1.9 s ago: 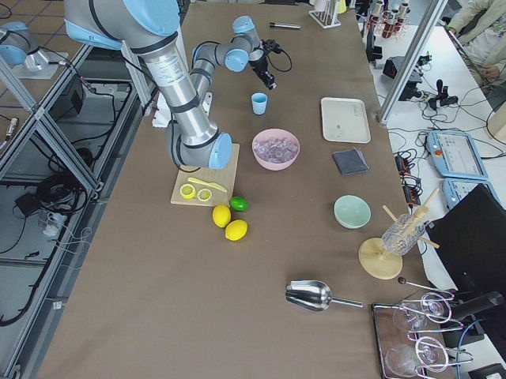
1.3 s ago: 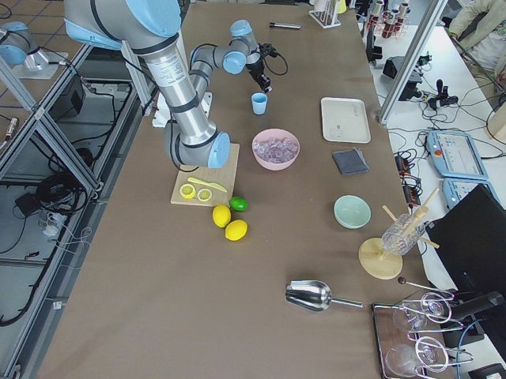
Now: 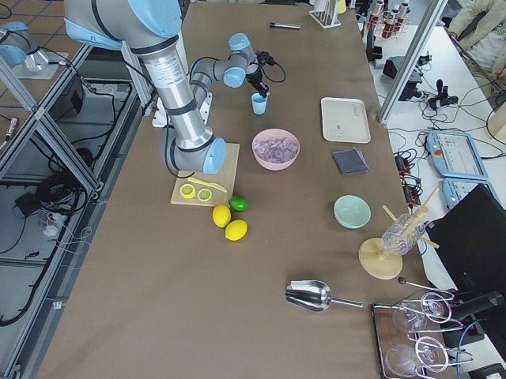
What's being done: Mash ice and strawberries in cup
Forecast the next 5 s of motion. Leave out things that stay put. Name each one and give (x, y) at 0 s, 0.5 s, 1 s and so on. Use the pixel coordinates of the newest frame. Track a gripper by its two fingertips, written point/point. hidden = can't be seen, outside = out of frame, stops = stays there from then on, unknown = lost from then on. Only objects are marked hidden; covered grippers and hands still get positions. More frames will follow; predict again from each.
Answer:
robot's left gripper: outside outside outside outside outside outside outside outside (315, 6)/(313, 10) (301, 30)/(298, 36) (283, 48)/(279, 54)
robot's right gripper: (262, 95)/(264, 97) (260, 94)/(263, 96) (259, 94)/(261, 97) (258, 94)/(261, 96) (255, 91)/(262, 97) (266, 80)/(277, 91) (293, 81)/(305, 95) (308, 92)/(318, 108) (318, 107)/(327, 124) (323, 117)/(330, 136) (325, 117)/(332, 136)

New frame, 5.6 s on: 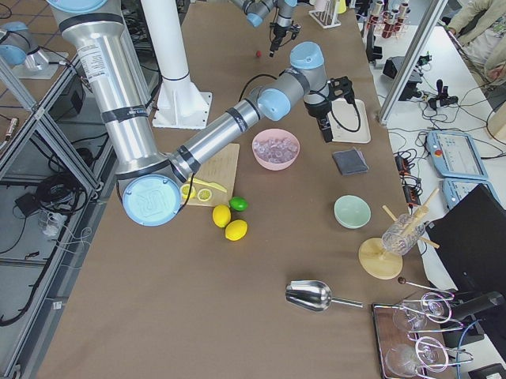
robot's left gripper: (274, 51)/(270, 57) (269, 52)/(264, 58) (267, 50)/(261, 55) (265, 51)/(259, 56) (262, 52)/(255, 57) (260, 51)/(253, 55) stops
robot's right gripper: (322, 121)/(329, 140) (324, 124)/(330, 143) (324, 127)/(331, 146) (324, 129)/(330, 147) (323, 132)/(330, 151) (322, 134)/(329, 153) (322, 136)/(328, 154) stops

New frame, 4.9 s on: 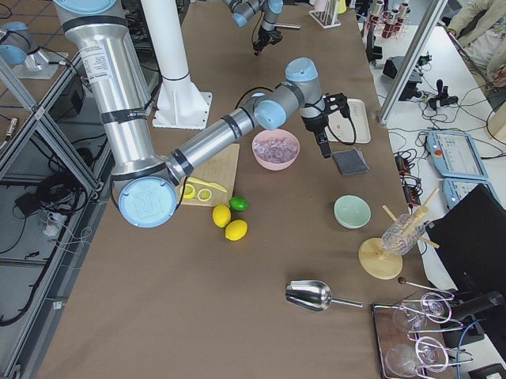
red strawberry: (258, 52) (264, 53) (277, 55) (289, 56) (288, 60) (282, 67) (271, 78) (267, 84) (263, 90) (260, 93) hidden
robot's left gripper: (257, 54)/(254, 55) (267, 55)/(264, 57) (281, 57)/(278, 59) (291, 59)/(287, 61) (292, 61)/(288, 63) (281, 72)/(276, 73) (271, 82)/(266, 82) (264, 90)/(259, 90) (261, 95)/(256, 94) stops

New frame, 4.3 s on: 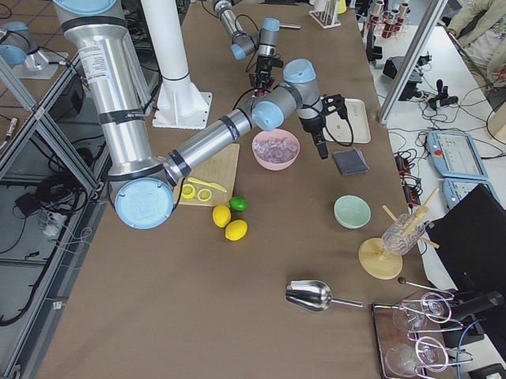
robot's left gripper: (260, 98)/(255, 97) (259, 98)/(253, 97) (263, 96)/(253, 95) (278, 85)/(268, 84) (305, 55)/(296, 55) (312, 21)/(306, 22) (308, 1)/(306, 4) outside/(304, 2) (300, 0)/(300, 7) (300, 10)/(300, 17) (297, 17)/(297, 23)
robot's right gripper: (318, 139)/(325, 157) (318, 140)/(324, 158) (316, 141)/(322, 159) (315, 139)/(321, 158) (311, 133)/(318, 151) (310, 131)/(317, 150) (313, 143)/(322, 160) (316, 155)/(326, 173) (318, 155)/(328, 173) (320, 155)/(331, 173) (323, 157)/(334, 174)

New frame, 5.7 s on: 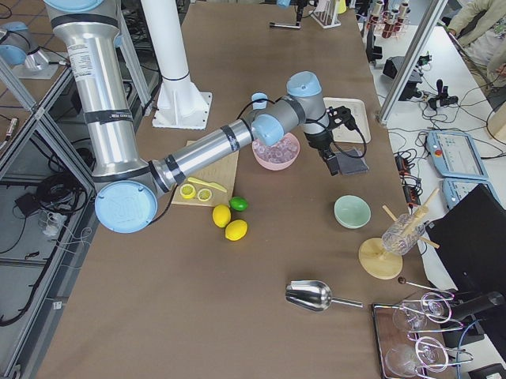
metal muddler with black tip: (285, 26) (285, 26) (285, 26) (285, 26) (285, 26) (287, 26) (301, 21) (315, 16) (325, 16) (325, 28) (324, 40)
robot's left gripper: (295, 20)/(294, 27) (294, 22)/(293, 28) (294, 25)/(293, 30) (293, 26)/(292, 31) (292, 26)/(291, 31) (293, 27)/(292, 30) (307, 19)/(307, 21) (326, 11)/(326, 13) (337, 13)/(336, 15) (341, 27)/(339, 29) (335, 37)/(332, 37)
robot's right gripper: (324, 156)/(334, 173) (323, 156)/(334, 173) (324, 155)/(335, 172) (324, 154)/(335, 171) (324, 154)/(335, 170) (324, 154)/(335, 171) (323, 155)/(334, 172) (321, 151)/(333, 168) (318, 147)/(329, 164) (317, 145)/(329, 162) (318, 149)/(330, 166)

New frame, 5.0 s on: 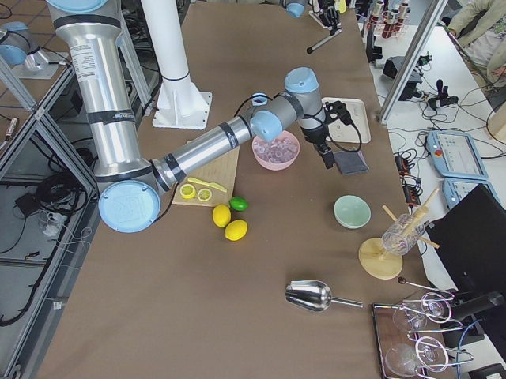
metal muddler with black tip: (324, 41) (310, 47) (295, 52) (284, 59) (275, 64) (275, 66) (275, 67) (272, 71) (267, 75) (265, 78) (263, 80)
robot's left gripper: (334, 37)/(332, 38) (320, 46)/(317, 46) (307, 46)/(303, 44) (287, 55)/(283, 52) (286, 57)/(282, 54) (289, 54)/(284, 53) (283, 56)/(277, 55) (276, 61)/(270, 61) (273, 65)/(267, 64) (270, 69)/(264, 68) (269, 71)/(264, 70)

